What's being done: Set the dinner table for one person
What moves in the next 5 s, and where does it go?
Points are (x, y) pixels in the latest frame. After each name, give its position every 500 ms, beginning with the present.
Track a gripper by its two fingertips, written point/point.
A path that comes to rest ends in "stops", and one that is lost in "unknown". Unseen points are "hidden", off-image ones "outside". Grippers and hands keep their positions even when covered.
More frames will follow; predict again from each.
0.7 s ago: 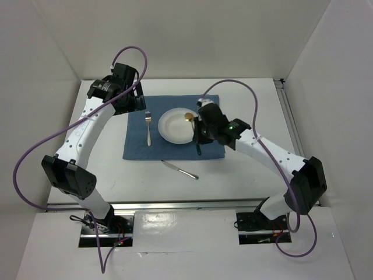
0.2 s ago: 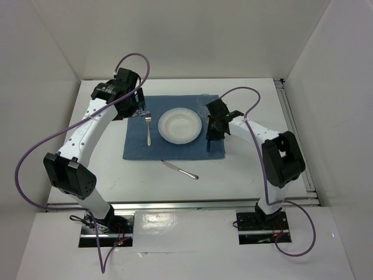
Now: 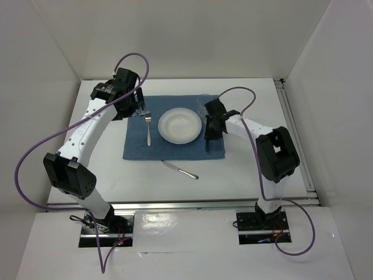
silver table knife: (180, 169) (180, 169) (180, 169) (180, 169) (180, 169) (178, 170) (182, 175) (195, 161) (210, 143) (213, 138) (213, 137)
robot's right gripper: (207, 138)/(209, 138) (204, 136)/(211, 137) (198, 143)/(211, 141) (184, 173)/(192, 166) (182, 174)/(187, 169) (178, 170)/(179, 169) (182, 178)/(183, 177) (190, 167)/(192, 166) (212, 145)/(214, 145) (211, 137)/(215, 137) (217, 119)/(235, 122)

